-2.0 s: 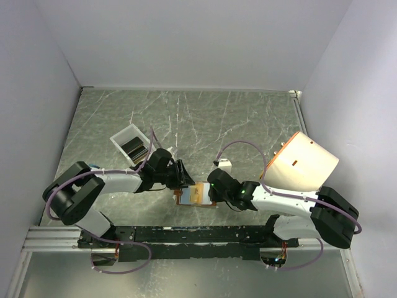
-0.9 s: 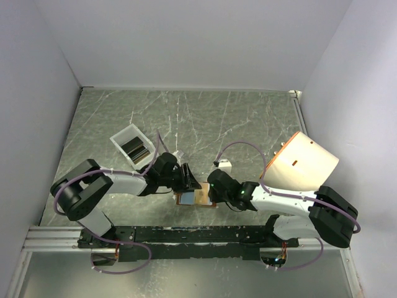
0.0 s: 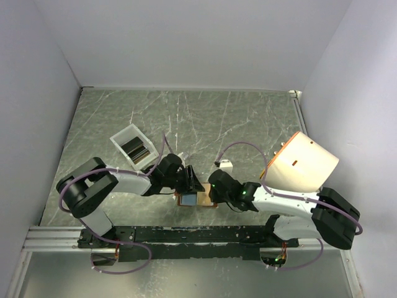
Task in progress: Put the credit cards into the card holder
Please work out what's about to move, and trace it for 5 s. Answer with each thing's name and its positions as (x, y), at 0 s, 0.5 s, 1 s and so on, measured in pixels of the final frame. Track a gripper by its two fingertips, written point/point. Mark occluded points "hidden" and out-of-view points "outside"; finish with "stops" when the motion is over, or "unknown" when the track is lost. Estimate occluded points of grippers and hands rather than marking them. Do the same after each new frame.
robot's left gripper: (198, 193)/(204, 190) (197, 192)/(203, 190) (201, 194)/(207, 192) (201, 194)/(207, 192) (201, 193)/(207, 192) (203, 193)/(209, 191) (203, 192)/(209, 191) (199, 180)/(206, 178) (170, 149)/(178, 147) (138, 141)/(148, 144) (128, 141)/(137, 148)
robot's right gripper: (209, 194)/(212, 194) (211, 194)/(213, 194) (212, 196)/(214, 195) (214, 194)/(216, 194) (216, 194)/(218, 194) (217, 196)/(219, 196) (219, 197)/(220, 197) (212, 186)/(214, 186) (205, 189)/(210, 189) stops

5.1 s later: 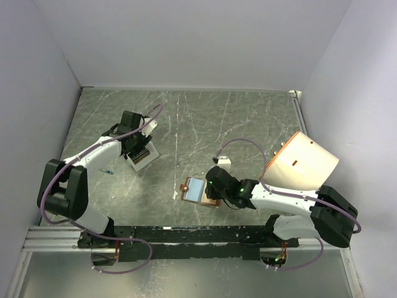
robot's left gripper: (127, 141)/(137, 149) (131, 144)/(138, 152) (134, 143)/(139, 150) (136, 144)/(141, 150) (134, 144)/(140, 151) (137, 145)/(141, 151) (139, 147)/(141, 151) (137, 145)/(137, 145) (128, 137)/(128, 137) (129, 126)/(129, 126) (159, 148)/(159, 148)
robot's right gripper: (206, 191)/(210, 190) (206, 190)/(211, 190) (208, 190)/(212, 190) (209, 191)/(213, 191) (211, 191)/(215, 190) (211, 190)/(215, 190) (211, 190)/(215, 190) (211, 190)/(215, 189) (210, 190)/(215, 189) (202, 186)/(206, 186) (189, 178)/(192, 178)

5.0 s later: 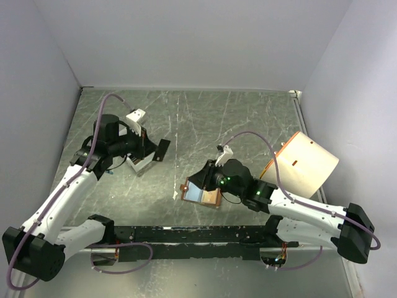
black credit card: (161, 150) (176, 170) (177, 176) (188, 181) (199, 185) (208, 185) (208, 187) stops
robot's left gripper: (159, 148)/(159, 148) (170, 167)/(170, 167) (171, 172)/(171, 172) (167, 167)/(170, 169) (171, 177)/(176, 179) (180, 189)/(185, 191) (178, 186)/(186, 189) (178, 184)/(186, 188) (182, 185)/(182, 185) (177, 192)/(177, 192) (176, 194)/(176, 194)
robot's right gripper: (189, 178)/(192, 178) (182, 173)/(185, 173) (183, 172)/(183, 172) (192, 176)/(192, 176) (203, 182)/(204, 182) (210, 181)/(211, 181) (210, 184)/(211, 185) stops

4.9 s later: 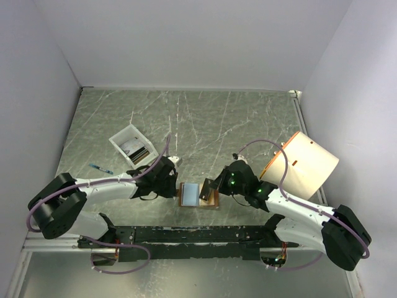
gold credit card: (207, 195) (207, 196) (207, 196) (207, 196) (206, 196) (206, 197) (205, 199) stops
black credit card: (207, 189) (205, 190) (204, 190) (204, 192) (204, 193) (203, 194) (202, 196) (200, 198) (199, 200) (198, 200) (200, 197)
robot's right gripper: (209, 185)/(210, 186) (207, 185)/(207, 185) (208, 187)/(208, 187) (208, 188)/(209, 189) (208, 189)/(209, 189) (207, 189)/(207, 190) (205, 192)/(206, 192) (203, 195)/(204, 195) (202, 197)/(203, 197) (202, 195)/(203, 195) (205, 192)/(205, 192)

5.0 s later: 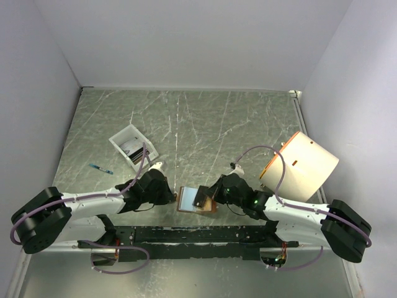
black credit card: (200, 197) (199, 199) (199, 200) (200, 200) (199, 201) (199, 201) (197, 201) (196, 201) (194, 201) (190, 200) (189, 200)
robot's right gripper: (205, 192)/(205, 192) (205, 195)/(206, 195) (204, 197)/(204, 197) (204, 197)/(206, 198) (204, 198)/(204, 198) (203, 198)/(204, 198) (201, 198)/(203, 198) (202, 197)/(208, 198) (194, 197)/(201, 198) (189, 198)/(196, 198) (191, 198)/(196, 198)

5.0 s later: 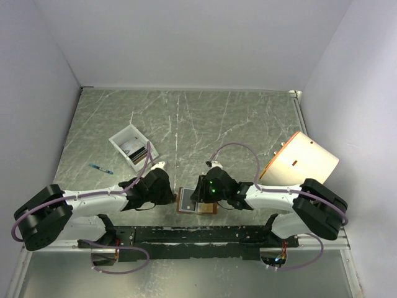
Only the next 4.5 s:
robot's left gripper: (174, 198)/(174, 198) (173, 193)/(177, 192) (174, 192)/(180, 191) (179, 192)/(184, 190) (180, 193)/(186, 192) (180, 195)/(186, 194) (180, 194)/(186, 193) (181, 195)/(187, 194) (184, 195)/(189, 194) (190, 194)/(195, 193)
robot's right gripper: (191, 197)/(196, 197) (195, 196)/(199, 195) (194, 197)/(196, 196) (195, 198)/(196, 198) (195, 198)/(196, 198) (196, 198)/(196, 198) (196, 198)/(196, 198) (196, 198)/(196, 198) (196, 197)/(198, 197) (203, 191)/(205, 191)

